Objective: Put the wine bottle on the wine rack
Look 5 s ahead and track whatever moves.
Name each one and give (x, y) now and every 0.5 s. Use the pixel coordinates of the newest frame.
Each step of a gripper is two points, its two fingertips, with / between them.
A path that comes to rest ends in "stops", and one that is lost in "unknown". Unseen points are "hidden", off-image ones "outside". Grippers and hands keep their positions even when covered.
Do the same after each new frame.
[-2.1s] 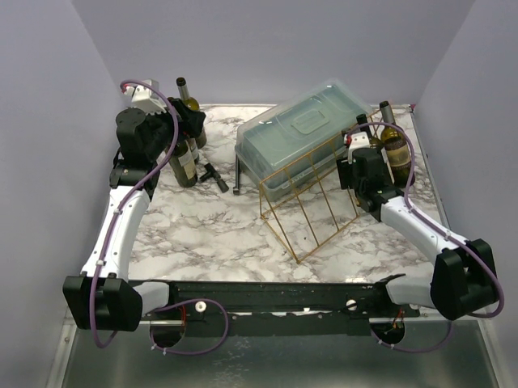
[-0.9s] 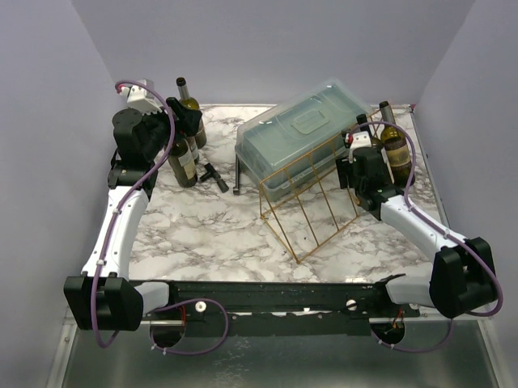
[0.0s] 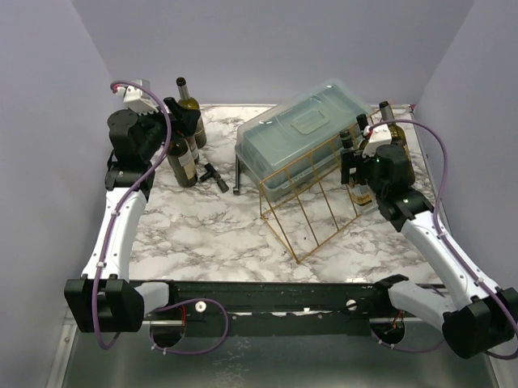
green wine bottle with cream label: (179, 155) (179, 155) (179, 155) (183, 156) (193, 156) (199, 152) (206, 151) (207, 152) (206, 153) (214, 173) (229, 193)
black T-shaped corkscrew: (215, 177) (215, 177) (215, 177) (220, 177) (229, 178) (229, 178) (229, 178) (229, 178) (229, 178) hidden hidden
robot's left gripper: (174, 114)/(197, 110) (148, 115)/(174, 108) (156, 129)/(178, 121) (163, 125)/(171, 122) (167, 127)/(174, 125) (178, 116)/(185, 117) (184, 114)/(190, 116) (185, 114)/(191, 116) (186, 113)/(191, 115) (179, 106)/(196, 113) (160, 103)/(182, 107)
robot's right gripper: (343, 165)/(374, 159) (323, 165)/(347, 163) (326, 167)/(348, 163) (321, 175)/(343, 171) (311, 182)/(331, 177) (268, 181)/(285, 170) (214, 170)/(235, 151) (199, 157)/(222, 136) (191, 162)/(212, 142) (197, 173)/(214, 156) (206, 197)/(222, 183)

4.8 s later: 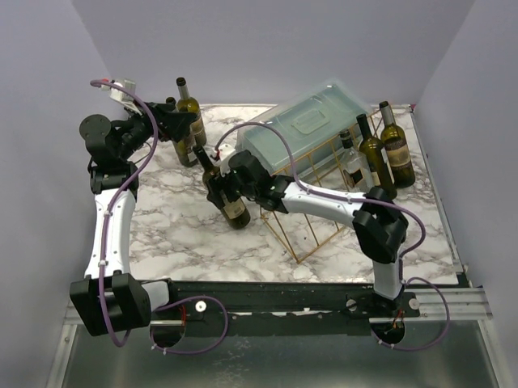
green wine bottle with cream label: (223, 192) (237, 194) (292, 192) (321, 187) (345, 179) (351, 177) (343, 182) (343, 183) (342, 187) (341, 188) (337, 186)
robot's left gripper: (173, 104)/(193, 111) (153, 106)/(174, 104) (174, 107)/(194, 107) (192, 114)/(213, 118) (196, 116)/(218, 120) (197, 117)/(218, 121) (197, 118)/(218, 121) (197, 118)/(218, 121) (198, 118)/(220, 122) (200, 118)/(222, 122) (202, 120)/(224, 124)
robot's right gripper: (208, 197)/(224, 183) (221, 200)/(235, 184) (274, 196)/(295, 181) (308, 189)/(334, 179) (347, 174)/(374, 172) (336, 173)/(361, 170) (330, 180)/(354, 176) (329, 183)/(352, 179) (328, 185)/(352, 181) (325, 188)/(349, 183) (322, 187)/(349, 181)

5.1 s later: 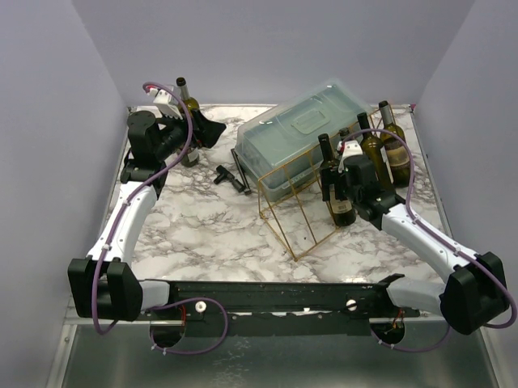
silver-necked wine bottle with white label: (182, 136) (182, 136) (182, 136) (182, 136) (183, 138) (182, 144) (202, 153) (210, 156) (213, 151) (215, 149) (213, 146)
robot's left gripper: (203, 120)/(225, 124) (197, 122)/(220, 124) (162, 115)/(191, 108) (162, 112)/(190, 107) (172, 111)/(178, 110) (168, 121)/(176, 120) (195, 127)/(202, 128) (200, 129)/(207, 131) (195, 122)/(201, 123) (192, 118)/(197, 117) (193, 116)/(199, 116)
robot's right gripper: (322, 187)/(349, 181) (321, 180)/(348, 176) (317, 178)/(343, 173) (316, 180)/(342, 175) (314, 182)/(339, 178) (305, 182)/(327, 177) (261, 209)/(280, 196) (218, 180)/(240, 163) (202, 167)/(226, 152) (198, 150)/(225, 136) (197, 147)/(224, 133)

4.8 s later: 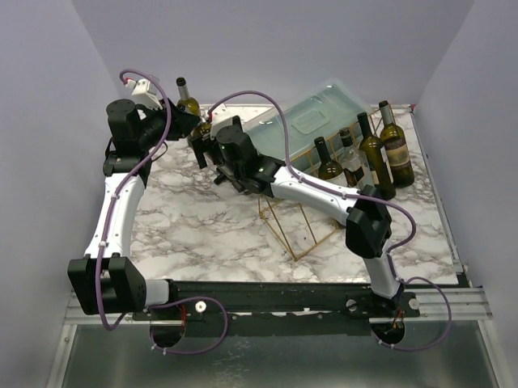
silver-necked wine bottle with white label: (214, 147) (211, 145) (212, 158) (218, 186) (237, 201) (265, 207) (306, 202) (318, 199) (320, 200) (317, 203) (317, 203)
robot's left gripper: (193, 117)/(198, 116) (194, 116)/(199, 116) (194, 122)/(199, 121) (185, 111)/(202, 110) (183, 110)/(201, 110) (183, 110)/(201, 109) (188, 111)/(207, 110) (192, 114)/(211, 114) stops
robot's right gripper: (197, 148)/(224, 135) (196, 147)/(222, 133) (197, 157)/(217, 144) (202, 192)/(220, 180) (210, 203)/(225, 190) (249, 209)/(264, 194) (294, 200)/(317, 187) (308, 194)/(332, 185) (304, 198)/(327, 189) (302, 201)/(324, 192) (301, 201)/(322, 192)

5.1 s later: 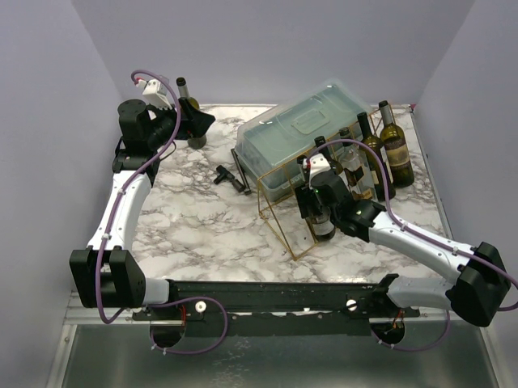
olive wine bottle with brown label: (191, 117) (191, 117) (191, 117) (191, 117) (191, 117) (190, 117) (189, 122) (185, 143) (209, 158) stops
robot's left gripper: (194, 116)/(213, 117) (194, 116)/(213, 117) (195, 117)/(214, 117) (182, 119)/(203, 115) (166, 114)/(190, 105) (167, 95)/(187, 89) (175, 99)/(182, 98) (170, 114)/(178, 113) (201, 129)/(209, 132) (205, 130)/(212, 133) (206, 130)/(213, 133)
robot's right gripper: (301, 201)/(322, 192) (299, 202)/(323, 191) (295, 195)/(321, 184) (292, 194)/(317, 182) (290, 198)/(314, 184) (287, 200)/(309, 185) (285, 201)/(307, 186) (276, 208)/(295, 195) (245, 209)/(262, 192) (220, 188)/(238, 167) (199, 167)/(219, 145)

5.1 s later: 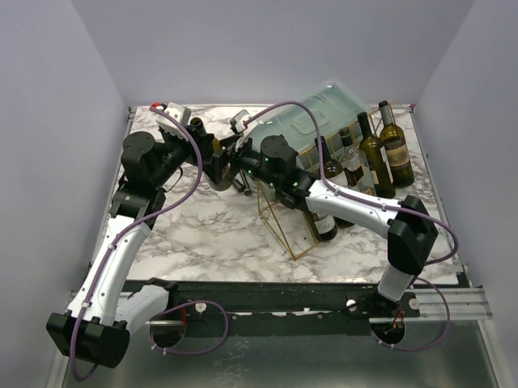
olive wine bottle with brown label: (213, 158) (215, 159) (210, 171) (222, 201) (244, 213) (295, 201) (299, 212) (296, 217) stops
robot's left gripper: (206, 130)/(213, 133) (208, 131)/(215, 134) (206, 127)/(218, 133) (190, 115)/(218, 126) (157, 116)/(192, 116) (161, 117)/(195, 117) (164, 117)/(197, 117) (165, 118)/(198, 117) (168, 118)/(200, 118) stops
robot's right gripper: (196, 165)/(217, 144) (195, 165)/(216, 148) (195, 172)/(211, 159) (208, 203)/(222, 191) (233, 216)/(242, 199) (280, 204)/(299, 188) (284, 212)/(304, 199) (281, 216)/(302, 204) (280, 215)/(301, 205) stops

